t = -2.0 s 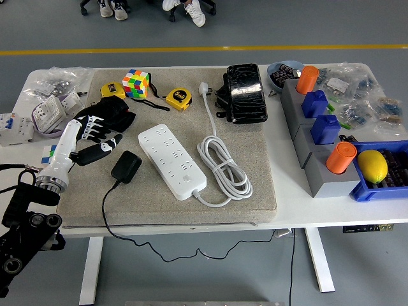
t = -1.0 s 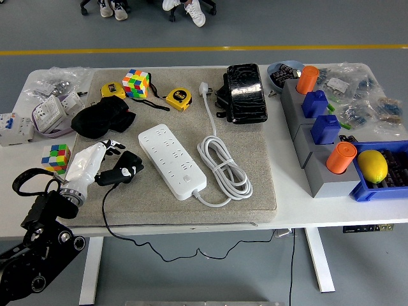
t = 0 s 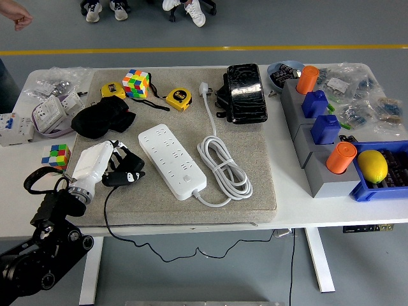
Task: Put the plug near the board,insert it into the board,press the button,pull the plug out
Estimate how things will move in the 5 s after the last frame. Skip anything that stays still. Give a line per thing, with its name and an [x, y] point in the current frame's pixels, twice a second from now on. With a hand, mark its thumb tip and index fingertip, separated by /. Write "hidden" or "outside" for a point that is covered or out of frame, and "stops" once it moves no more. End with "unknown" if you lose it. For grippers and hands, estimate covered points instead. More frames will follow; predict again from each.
black power adapter: [129, 168] [138, 158] [152, 156] [153, 161] [151, 164] [150, 165] [150, 165] [150, 165] [150, 165] [150, 163] [152, 162]
white and black robot hand: [145, 173]/[131, 154] [149, 163]/[140, 143] [163, 164]/[155, 141] [164, 168]/[157, 145] [161, 170]/[155, 148] [160, 171]/[154, 147] [162, 169]/[154, 143] [163, 171]/[153, 142] [162, 182]/[153, 153] [164, 183]/[154, 152] [172, 178]/[160, 148]
human hand on the left: [29, 18]/[31, 22] [91, 81]/[110, 93] [127, 109]/[152, 128] [128, 109]/[152, 127] [129, 108]/[153, 128] [129, 108]/[153, 128] [129, 108]/[153, 128] [130, 108]/[155, 127] [132, 108]/[159, 125] stops

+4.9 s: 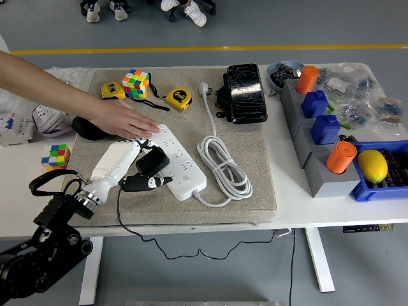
white and black robot hand: [171, 179]/[159, 149] [173, 175]/[164, 147] [170, 181]/[158, 149] [178, 171]/[167, 142] [199, 174]/[192, 149] [207, 195]/[212, 168] [193, 207]/[205, 177] [182, 207]/[193, 177] stops

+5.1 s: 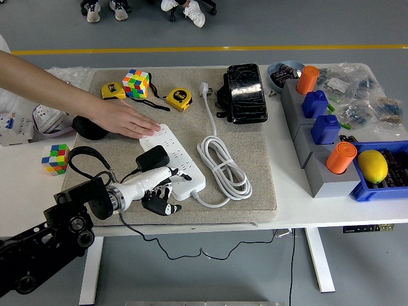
white and black robot hand: [181, 207]/[191, 179] [179, 206]/[189, 179] [177, 208]/[189, 180] [188, 181]/[196, 154] [192, 160]/[190, 143] [191, 159]/[186, 143] [189, 172]/[192, 153] [184, 180]/[192, 164] [178, 184]/[188, 171] [177, 189]/[187, 175] [179, 191]/[188, 177]
human hand on the left: [133, 108]/[159, 124] [133, 108]/[159, 124] [133, 108]/[159, 124] [134, 108]/[161, 125] [138, 108]/[164, 123] [148, 111]/[168, 122] [149, 113]/[171, 124] stops
human hand on the right: outside [56, 54]/[70, 56] [107, 68]/[131, 64] stops

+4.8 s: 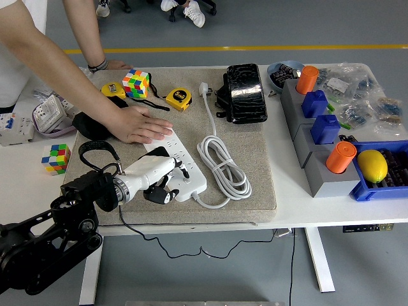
black power adapter: [154, 161] [154, 161] [154, 161] [153, 162] [153, 162] [153, 162] [153, 162] [153, 162] [153, 161] [153, 157] [139, 153]
white and black robot hand: [178, 191]/[188, 177] [179, 191]/[189, 177] [178, 194]/[187, 180] [178, 194]/[188, 181] [179, 193]/[189, 180] [181, 170]/[187, 148] [173, 166]/[170, 141] [167, 168]/[156, 143] [164, 169]/[156, 144] [160, 167]/[157, 141] [147, 163]/[142, 137]

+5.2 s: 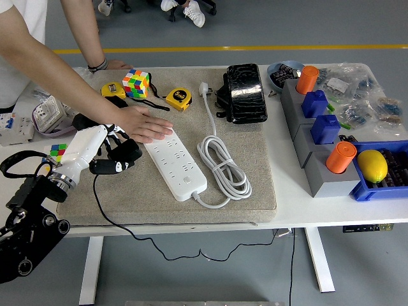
black power adapter: [125, 154] [117, 164] [118, 166] stops
white and black robot hand: [133, 164]/[129, 138] [125, 173]/[120, 148] [127, 172]/[119, 144] [126, 143]/[112, 117] [117, 135]/[105, 115] [114, 135]/[104, 117] [115, 135]/[106, 118] [115, 134]/[106, 117] [115, 134]/[105, 118] [112, 132]/[103, 115] [113, 129]/[103, 113]
human hand on the left: [149, 113]/[172, 125] [133, 102]/[154, 115] [64, 88]/[79, 98] [62, 103]/[73, 110] [53, 121]/[61, 119] [55, 124]/[63, 126] [57, 124]/[67, 130] [56, 121]/[66, 120] outside outside outside
human hand on the right: [110, 69]/[133, 67] [110, 69]/[133, 67] [110, 69]/[133, 67] [110, 69]/[133, 67] [110, 69]/[133, 67] [110, 69]/[133, 67] [110, 69]/[133, 67] [110, 69]/[133, 67] [100, 68]/[121, 66] [54, 62]/[62, 63] outside

